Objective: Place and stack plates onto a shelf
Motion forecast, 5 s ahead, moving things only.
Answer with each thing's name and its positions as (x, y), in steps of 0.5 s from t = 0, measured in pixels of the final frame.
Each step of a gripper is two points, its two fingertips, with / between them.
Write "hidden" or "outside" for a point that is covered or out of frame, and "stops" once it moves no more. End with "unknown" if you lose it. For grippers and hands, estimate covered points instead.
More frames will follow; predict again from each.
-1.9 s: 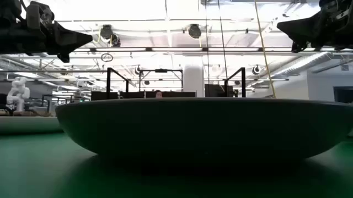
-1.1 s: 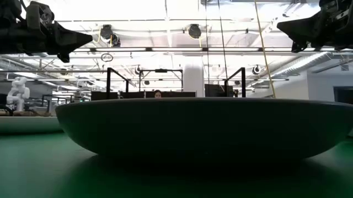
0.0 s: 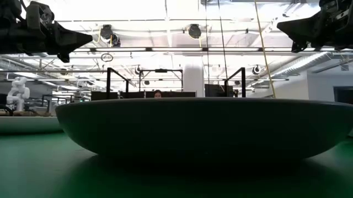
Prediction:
robot's right gripper: (278, 33)/(278, 33) (278, 33)/(278, 33) (278, 33)/(278, 33) (278, 33)/(278, 33) (278, 33)/(278, 33) (278, 28)/(278, 28) (278, 27)/(278, 27) (269, 40)/(269, 40) (261, 39)/(261, 39) (248, 39)/(248, 39) (237, 46)/(236, 47)

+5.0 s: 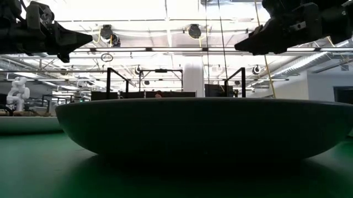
red plate: hidden hidden hidden hidden hidden hidden hidden hidden (199, 71) (199, 71) (202, 81)
robot's right gripper: (237, 46)/(236, 47) (234, 69)/(229, 68) (229, 105)/(222, 102) (233, 119)/(225, 114) (228, 130)/(221, 123) (223, 125)/(223, 125) (211, 103)/(211, 103) (205, 61)/(205, 61) (201, 70)/(201, 70) (200, 69)/(200, 69) (202, 78)/(202, 78)

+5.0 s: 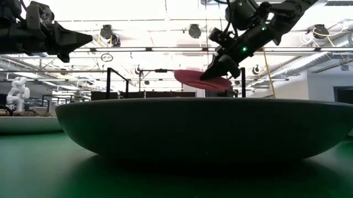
red plate: (202, 81) (203, 97) hidden hidden hidden hidden hidden hidden hidden hidden hidden
robot's left gripper: (92, 38)/(92, 38) (92, 38)/(92, 38) (92, 38)/(92, 38) (92, 38)/(92, 38) (92, 38)/(92, 38) (92, 38)/(92, 38) (92, 38)/(92, 38) (92, 35)/(92, 35) (87, 10)/(87, 10) (98, 57)/(98, 56) (83, 100)/(84, 102)
robot's right gripper: (202, 78)/(202, 78) (202, 100)/(202, 100) (202, 101)/(202, 100) (201, 101)/(201, 100) (201, 101)/(201, 100) (198, 83)/(198, 82) (209, 33)/(207, 33) (235, 9)/(232, 11) (247, 0)/(245, 2) stops

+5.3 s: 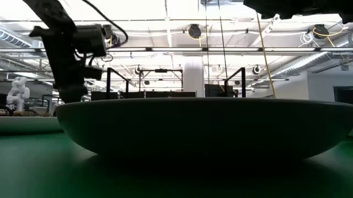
dark plate: hidden hidden hidden hidden (92, 62) (154, 48) (191, 70) (204, 85) (204, 93) hidden hidden
robot's left gripper: (78, 112)/(79, 116) (71, 123)/(73, 126) (72, 125)/(72, 125) (77, 103)/(77, 104) (104, 60)/(104, 60) (163, 35)/(163, 35) (190, 77)/(190, 77) (200, 85)/(199, 86) (198, 85)/(197, 88) (195, 82)/(195, 87) (187, 31)/(189, 32)
robot's right gripper: outside/(245, 2) (248, 0)/(245, 2) outside/(245, 2) (248, 0)/(245, 2) (246, 2)/(244, 4) outside outside outside outside stops

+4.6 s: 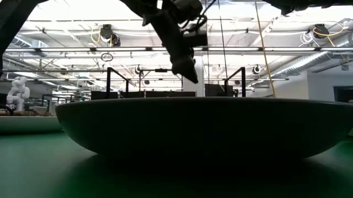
dark plate: hidden hidden hidden hidden hidden hidden hidden hidden hidden (265, 89) (250, 75)
robot's left gripper: (196, 77)/(196, 82) (182, 16)/(185, 16) outside (121, 6)/(123, 1) (116, 23)/(117, 18) (115, 30)/(117, 25) (115, 28)/(117, 24) (115, 28)/(117, 24) (115, 28)/(117, 24) (115, 25)/(117, 19) (115, 22)/(117, 17)
robot's right gripper: outside outside outside/(259, 1) (256, 17)/(255, 18) (263, 58)/(261, 59) (276, 99)/(276, 98) (276, 112)/(277, 110) (274, 122)/(274, 120) (273, 119)/(273, 119) (263, 91)/(263, 91) (241, 67)/(241, 67)

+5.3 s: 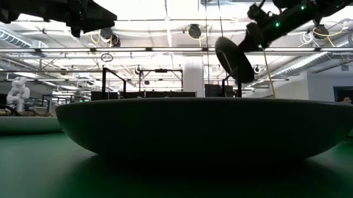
dark plate: (234, 60) (212, 51) (198, 65) (196, 97) (201, 105) (203, 95) hidden hidden hidden hidden hidden
robot's left gripper: (115, 22)/(117, 17) (116, 22)/(117, 17) (116, 22)/(117, 17) (115, 23)/(117, 17) (115, 23)/(117, 17) (115, 23)/(117, 17) (115, 23)/(117, 16) (118, 11)/(118, 4) (120, 24)/(120, 17) (133, 61)/(130, 52) (142, 104)/(143, 93)
robot's right gripper: (233, 49)/(233, 49) (214, 34)/(214, 34) (195, 73)/(195, 73) (201, 97)/(201, 97) (205, 100)/(205, 100) (204, 84)/(204, 82) (200, 68)/(200, 67) (221, 7)/(217, 11) outside outside outside

